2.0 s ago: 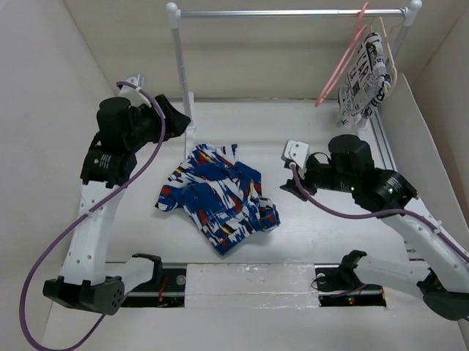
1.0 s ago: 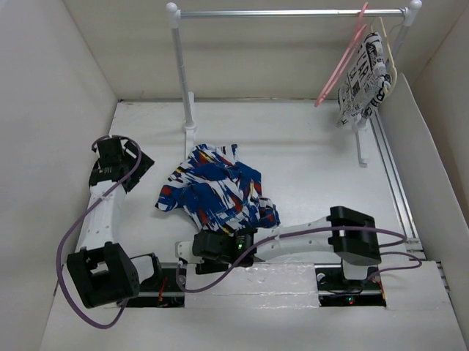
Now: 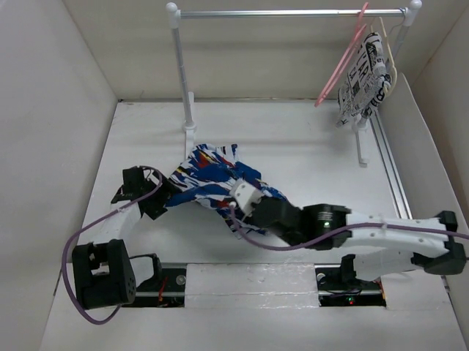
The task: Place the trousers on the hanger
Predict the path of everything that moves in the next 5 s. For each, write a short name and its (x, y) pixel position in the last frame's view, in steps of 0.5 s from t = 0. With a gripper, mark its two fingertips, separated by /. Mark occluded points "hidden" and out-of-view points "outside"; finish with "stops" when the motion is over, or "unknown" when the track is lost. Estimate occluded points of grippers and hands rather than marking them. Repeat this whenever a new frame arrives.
blue patterned trousers: (224, 189) (234, 192) (209, 160) (237, 205) (265, 204) (265, 204) (261, 203) (256, 198) (255, 201) (255, 200) (256, 197)
robot's left gripper: (166, 208)/(180, 190) (186, 187)/(187, 186) (112, 82)/(114, 80) (160, 136)/(178, 126) (183, 165)/(203, 160) (186, 212)/(207, 209) (183, 183)/(185, 183) (139, 128)/(162, 120) (208, 187)/(228, 186) (192, 214)/(218, 206) (202, 222)/(214, 217)
robot's right gripper: (252, 202)/(252, 202) (274, 187)/(274, 187) (314, 137)/(314, 137) (317, 169)/(317, 169) (349, 157)/(367, 153) (296, 201)/(302, 194) (293, 210)/(300, 203) (292, 212)/(303, 200) (326, 193)/(333, 191) (346, 196)/(362, 201) (355, 178)/(355, 178)

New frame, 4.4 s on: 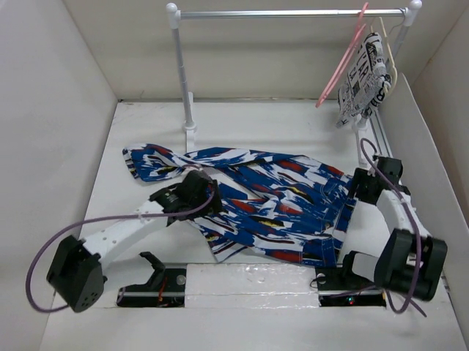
blue patterned trousers: (255, 201) (256, 198) (256, 194) (257, 191) (258, 188) stops
robot's left gripper: (196, 213)/(222, 208) (200, 225)/(216, 218) (190, 212)/(211, 198) (192, 225)/(202, 208) (203, 188)/(204, 186) (302, 197)/(311, 196) (236, 205)/(253, 201) (209, 259)/(230, 241) (223, 247)/(230, 242) (232, 245)/(236, 243) (201, 220)/(202, 219)
robot's right gripper: (350, 194)/(366, 199) (350, 187)/(350, 187) (350, 161)/(364, 162) (311, 203)/(320, 198) (303, 223)/(311, 220) (302, 206)/(311, 204) (308, 206)/(316, 203) (314, 195)/(323, 192) (314, 197)/(323, 193) (311, 198)/(320, 194) (309, 198)/(318, 193)

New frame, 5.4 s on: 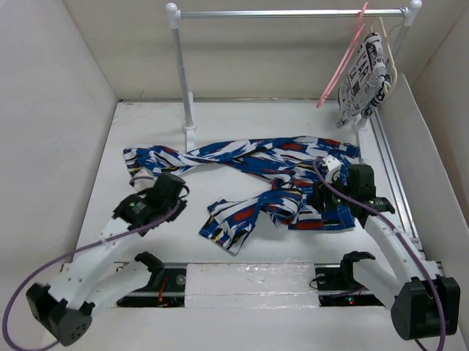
blue patterned trousers: (258, 185) (258, 185) (256, 185) (250, 185) (238, 186) (234, 186) (234, 186) (234, 186) (240, 190) (255, 199) (255, 200)
robot's left gripper: (181, 207)/(183, 205) (200, 229)/(207, 224) (206, 232)/(208, 231) (161, 196)/(162, 195) (97, 190)/(98, 188) (92, 180)/(106, 167) (221, 190)/(235, 188) (229, 202)/(243, 202) (221, 204)/(236, 205) (216, 203)/(232, 205) (206, 197)/(212, 196)
robot's right gripper: (307, 201)/(315, 195) (306, 201)/(314, 196) (306, 202)/(314, 196) (306, 202)/(314, 196) (306, 205)/(315, 199) (308, 208)/(318, 201) (341, 200)/(353, 200) (341, 220)/(358, 226) (358, 220)/(358, 220) (389, 217)/(408, 227) (321, 196)/(321, 196)

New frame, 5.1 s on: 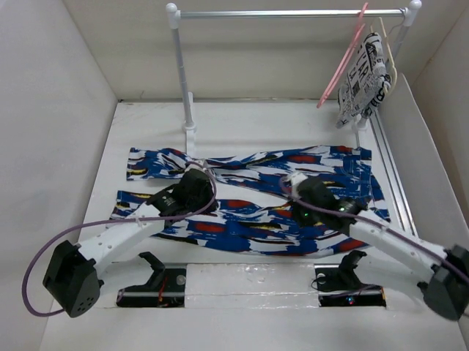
blue patterned trousers: (255, 200) (248, 203) (243, 205) (243, 205) (243, 205) (243, 205) (243, 205) (240, 200) stops
robot's left gripper: (215, 205)/(218, 204) (215, 220)/(218, 218) (192, 214)/(202, 205) (126, 189)/(130, 172) (124, 192)/(128, 179) (119, 182)/(121, 175) (108, 161)/(109, 159) (93, 135)/(94, 133) (97, 174)/(99, 171) (104, 167)/(115, 153) (192, 164)/(206, 158)
robot's right gripper: (293, 216)/(293, 216) (266, 228)/(266, 228) (261, 248)/(264, 241) (276, 216)/(276, 215) (279, 227)/(283, 220) (279, 227)/(283, 220) (282, 216)/(286, 209) (289, 205)/(294, 198) (315, 194)/(323, 187) (337, 180)/(351, 178) (369, 182)/(384, 187)

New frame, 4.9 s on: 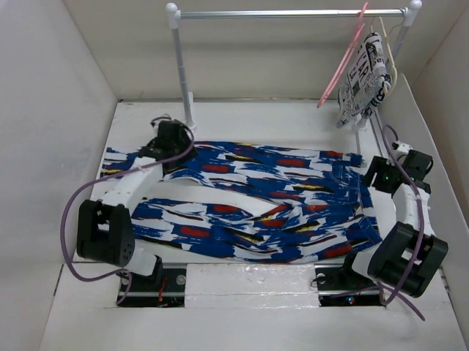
blue patterned trousers: (240, 201) (240, 201) (240, 201) (240, 201) (240, 201) (244, 197) (257, 190) (262, 187) (263, 186) (263, 184) (262, 180)
robot's left gripper: (179, 159)/(193, 152) (212, 181)/(225, 177) (215, 185)/(228, 181) (217, 188)/(229, 184) (217, 188)/(229, 184) (217, 184)/(228, 180) (214, 172)/(228, 168) (146, 192)/(156, 180) (147, 206)/(155, 197) (149, 195)/(150, 194) (141, 181)/(147, 175)
robot's right gripper: (363, 179)/(378, 183) (359, 180)/(373, 183) (353, 170)/(364, 174) (362, 161)/(374, 163) (351, 165)/(361, 167) (357, 163)/(357, 163) (378, 133)/(390, 136) (332, 173)/(342, 173) (294, 207)/(302, 202) (295, 200)/(304, 194) (292, 198)/(301, 190)

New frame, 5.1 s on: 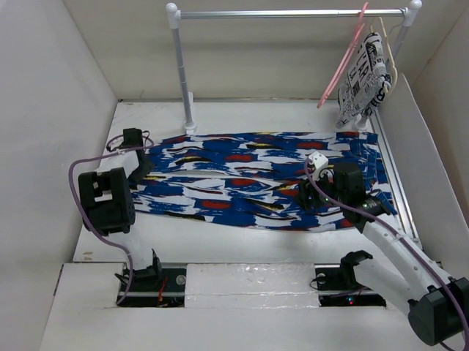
blue patterned trousers: (262, 180) (262, 180) (262, 180) (262, 180) (264, 180) (264, 180) (264, 181) (264, 184) (260, 174) (258, 163) (253, 159)
robot's left gripper: (138, 182)/(147, 174) (120, 202)/(126, 190) (123, 215)/(126, 203) (123, 201)/(124, 199) (130, 177)/(131, 175) (136, 172)/(137, 170) (127, 177)/(127, 175) (115, 190)/(116, 189) (113, 165)/(114, 164) (113, 160)/(114, 158) (107, 150)/(108, 149)
robot's right gripper: (291, 198)/(301, 190) (284, 205)/(292, 195) (291, 210)/(299, 199) (314, 199)/(328, 192) (366, 209)/(378, 214) (386, 212)/(397, 221) (387, 219)/(387, 219) (390, 225)/(390, 225) (395, 190)/(395, 190) (391, 155)/(391, 155) (377, 149)/(377, 149)

